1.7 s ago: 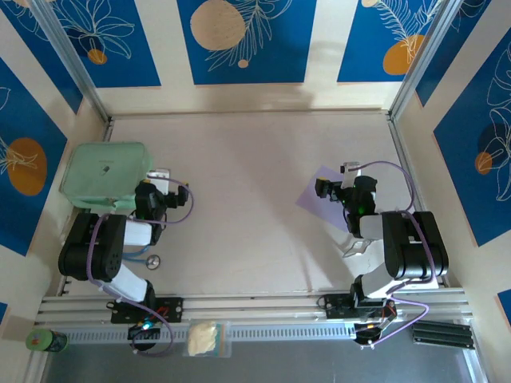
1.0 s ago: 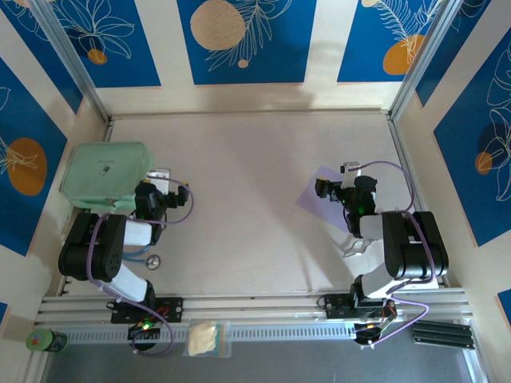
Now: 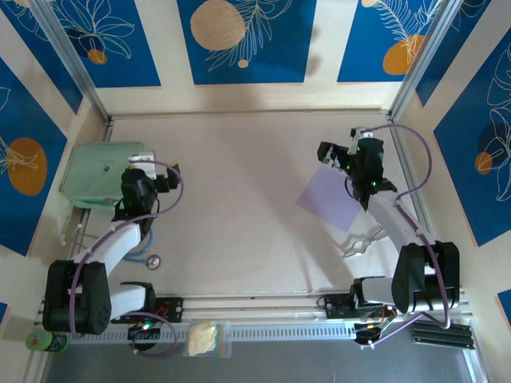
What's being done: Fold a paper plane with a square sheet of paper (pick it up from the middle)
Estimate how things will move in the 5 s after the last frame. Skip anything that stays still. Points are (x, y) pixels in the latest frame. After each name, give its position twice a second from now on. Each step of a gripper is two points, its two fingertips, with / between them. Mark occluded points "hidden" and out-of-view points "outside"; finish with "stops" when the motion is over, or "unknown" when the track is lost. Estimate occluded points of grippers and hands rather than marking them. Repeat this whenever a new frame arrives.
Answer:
purple square sheet of paper: (334, 198) (334, 198) (334, 198) (292, 203) (248, 208) stops
robot's left gripper: (142, 166)/(171, 165) (156, 171)/(180, 163) (169, 176)/(190, 169) (171, 178)/(192, 171) (160, 178)/(182, 167) (189, 184)/(215, 177) (231, 202)/(258, 202) (237, 203)/(262, 205) (236, 205)/(260, 208) (238, 207)/(260, 208) (239, 207)/(255, 208)
robot's right gripper: (326, 147)/(352, 152) (318, 170)/(338, 185) (306, 173)/(325, 188) (274, 180)/(296, 189) (213, 195)/(234, 203) (273, 159)/(292, 171) (310, 161)/(331, 173) stops

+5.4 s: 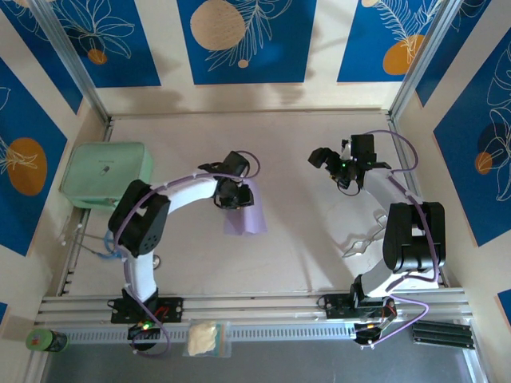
purple square sheet of paper: (244, 207) (262, 192) (254, 203) stops
robot's left gripper: (243, 206)/(249, 204) (254, 191)/(261, 188) (245, 204)/(251, 201) (244, 205)/(249, 203) (244, 205)/(250, 203) (231, 208)/(246, 204) stops
robot's right gripper: (313, 161)/(332, 175) (305, 164)/(320, 177) (285, 185)/(292, 191) (266, 194)/(269, 195) (263, 202)/(264, 203) (263, 203)/(264, 203) (261, 199)/(265, 201) (285, 178)/(293, 183) (284, 181)/(293, 186) (272, 190)/(281, 195) (261, 201)/(264, 203)

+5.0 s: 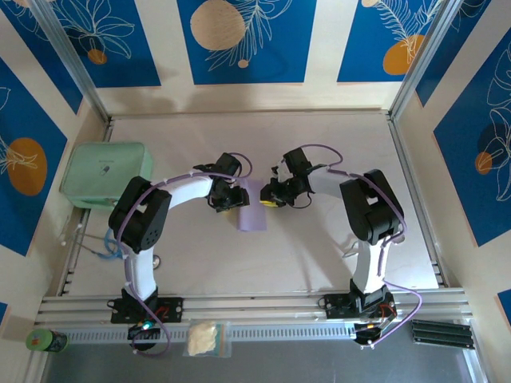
robot's left gripper: (230, 211)/(245, 208) (230, 211)/(245, 208) (230, 211)/(245, 208) (230, 211)/(245, 207) (233, 198)/(246, 195) (255, 203)/(257, 203) (248, 208)/(249, 208) (241, 210)/(242, 210) (246, 210)/(247, 210) (236, 222)/(236, 221) (246, 211)/(247, 211)

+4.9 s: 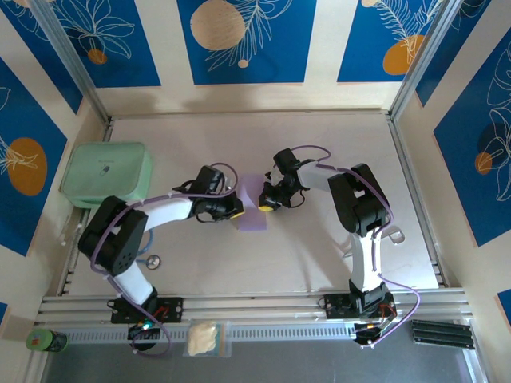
purple square sheet of paper: (252, 203) (252, 203) (252, 203) (252, 204) (252, 204) (251, 204) (251, 204) (251, 204) (251, 206) (251, 206) (244, 210)
robot's left gripper: (243, 212)/(243, 212) (239, 230)/(239, 230) (239, 211)/(240, 211) (244, 203)/(244, 203) (233, 201)/(234, 200) (248, 197)/(249, 196) (236, 192)/(237, 191) (248, 187)/(250, 187) (244, 188)/(245, 187) (229, 177)/(230, 177) (218, 174)/(222, 171)

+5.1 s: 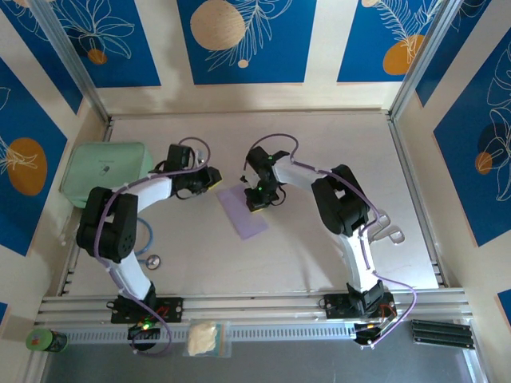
purple square sheet of paper: (242, 211) (242, 211) (242, 211) (242, 211) (244, 214) (247, 216) (249, 219) (250, 219) (251, 220) (254, 215) (260, 203)
robot's left gripper: (218, 182)/(222, 179) (226, 196)/(228, 194) (224, 201)/(225, 200) (225, 202)/(226, 201) (225, 202)/(226, 201) (225, 202)/(226, 201) (218, 194)/(221, 192) (231, 205)/(231, 204) (232, 204)/(232, 204) (232, 204)/(232, 204) (235, 197)/(237, 195)
robot's right gripper: (254, 211)/(254, 211) (243, 198)/(243, 198) (230, 215)/(230, 215) (232, 219)/(232, 219) (235, 227)/(235, 227) (243, 238)/(243, 238) (241, 227)/(241, 227) (238, 214)/(239, 214) (240, 227)/(240, 227) (244, 237)/(244, 237) (256, 219)/(256, 219)

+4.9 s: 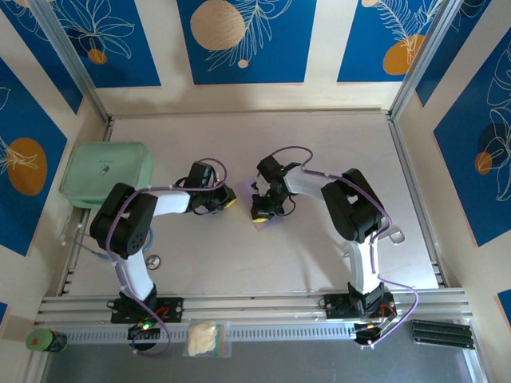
robot's left gripper: (234, 200)/(236, 199) (244, 191)/(246, 189) (247, 196)/(247, 195) (246, 196)/(247, 196) (247, 195)/(248, 194) (249, 189)/(253, 187) (244, 201)/(250, 197) (244, 206)/(250, 202) stops
robot's right gripper: (255, 221)/(255, 221) (251, 214)/(251, 214) (252, 215)/(252, 215) (257, 225)/(257, 225) (268, 213)/(268, 213) (275, 206)/(280, 208) (269, 214)/(277, 217) (267, 210)/(274, 215) (270, 215)/(279, 221) (268, 222)/(277, 227) (265, 223)/(274, 227)

